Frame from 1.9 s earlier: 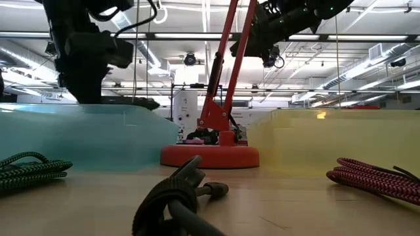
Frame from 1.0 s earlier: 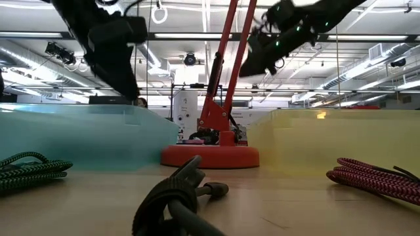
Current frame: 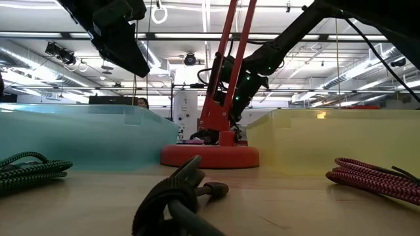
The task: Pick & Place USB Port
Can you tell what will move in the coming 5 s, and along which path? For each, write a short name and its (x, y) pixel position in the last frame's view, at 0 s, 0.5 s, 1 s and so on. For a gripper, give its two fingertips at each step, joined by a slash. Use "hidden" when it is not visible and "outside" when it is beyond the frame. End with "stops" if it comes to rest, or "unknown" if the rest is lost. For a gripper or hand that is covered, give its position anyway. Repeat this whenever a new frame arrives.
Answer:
black coiled USB cable: hidden hidden hidden hidden hidden hidden hidden hidden hidden (226, 130) (219, 113)
red braided cable: (382, 182) (380, 181) (375, 182) (363, 183) stops
robot's right gripper: (211, 138)/(213, 137) (212, 139)/(214, 137) (212, 143)/(215, 141) (214, 147)/(215, 146) (219, 143)/(219, 143) (220, 134)/(220, 134) (219, 135)/(221, 134) (219, 142)/(221, 140) (226, 151)/(226, 151) (228, 133)/(228, 133) (222, 77)/(222, 77)

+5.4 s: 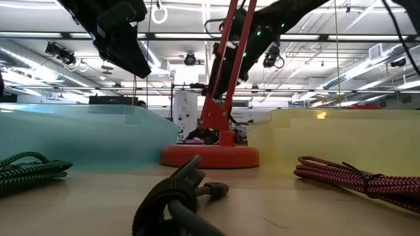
black coiled USB cable: (209, 90) (232, 97) (269, 76) (298, 75) (319, 93) hidden hidden hidden hidden hidden hidden
robot's left gripper: (145, 77)/(149, 73) (143, 78)/(147, 75) (143, 79)/(147, 76) (143, 79)/(147, 76) (143, 79)/(147, 76) (143, 78)/(147, 76) (142, 79)/(146, 76) (141, 80)/(144, 77) (139, 81)/(142, 79) stops
robot's right gripper: (215, 95)/(216, 95) (235, 100)/(235, 100) (277, 76)/(278, 76) (319, 56)/(319, 56) (338, 95)/(339, 95) (324, 90)/(325, 92) (337, 90)/(339, 91) (409, 73)/(410, 79) outside outside outside

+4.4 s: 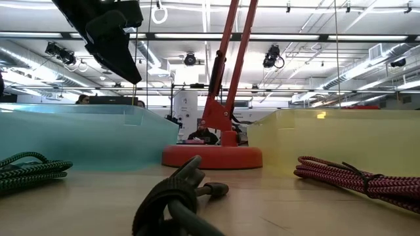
dark blue braided cable: hidden hidden hidden hidden (417, 89) (391, 82) (336, 65) (273, 45) (233, 38) (228, 37) (228, 40)
robot's left gripper: (137, 83)/(139, 81) (136, 83)/(139, 81) (136, 84)/(139, 81) (136, 83)/(139, 81) (143, 79)/(145, 75) (154, 70)/(157, 65) (181, 52)/(187, 45) (207, 42)/(210, 31) (223, 31)/(224, 18) (225, 29)/(225, 15) (225, 19)/(225, 19)
robot's right gripper: outside outside outside outside outside (412, 80)/(412, 80) (308, 60)/(308, 60) (257, 36)/(257, 36) (231, 32)/(231, 32) (228, 35)/(228, 35) (228, 35)/(228, 35)

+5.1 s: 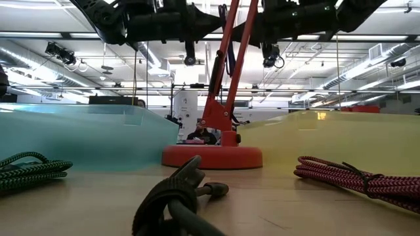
dark blue braided cable: (228, 41) (228, 43) (228, 45) (228, 45) (227, 41) (227, 43) (226, 48) (202, 62) (172, 78) (142, 95) hidden
robot's left gripper: (225, 22)/(225, 21) (219, 48)/(219, 48) (224, 35)/(224, 30) (222, 44)/(225, 32) (224, 34)/(225, 21) (225, 24)/(226, 19) (225, 27)/(225, 26) (211, 49)/(212, 49) (167, 62)/(168, 61) (134, 93)/(135, 93) (123, 98)/(123, 98)
robot's right gripper: (228, 36)/(228, 36) (230, 48)/(231, 48) (229, 40)/(229, 40) (229, 39)/(229, 39) (228, 36)/(228, 36) (227, 32)/(227, 32) (227, 32)/(228, 35) (234, 53)/(236, 59) (252, 69)/(254, 74) (261, 78)/(262, 83) (260, 78)/(262, 83)

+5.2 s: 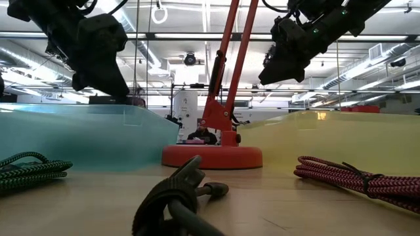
robot's left gripper: (124, 98)/(127, 93) (138, 77)/(140, 62) (95, 35)/outside outside outside outside outside outside outside outside outside

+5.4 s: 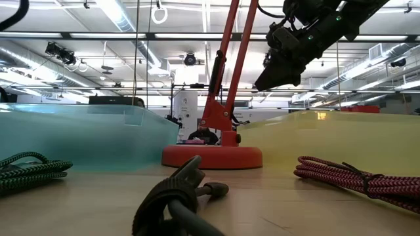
black cable with red strap: hidden hidden (73, 18) (127, 30) (181, 42) (229, 34) (236, 34) (243, 52) (280, 77) (314, 75) (333, 73)
robot's left gripper: outside outside (97, 8)/(95, 7) (149, 29)/(149, 28) (186, 27)/(186, 25) (234, 20)/(234, 18) (244, 19)/(245, 17) (241, 32)/(242, 27) (235, 44)/(235, 39) (231, 56)/(231, 51) (206, 63)/(206, 58)
robot's right gripper: (256, 85)/(259, 89) (257, 85)/(259, 89) (248, 72)/(250, 76) (240, 54)/(241, 60) (234, 33)/(235, 39) (235, 43)/(236, 48) (236, 48)/(237, 50) (245, 66)/(246, 67) (286, 88)/(287, 89) (325, 86)/(325, 88) (352, 91)/(350, 103)

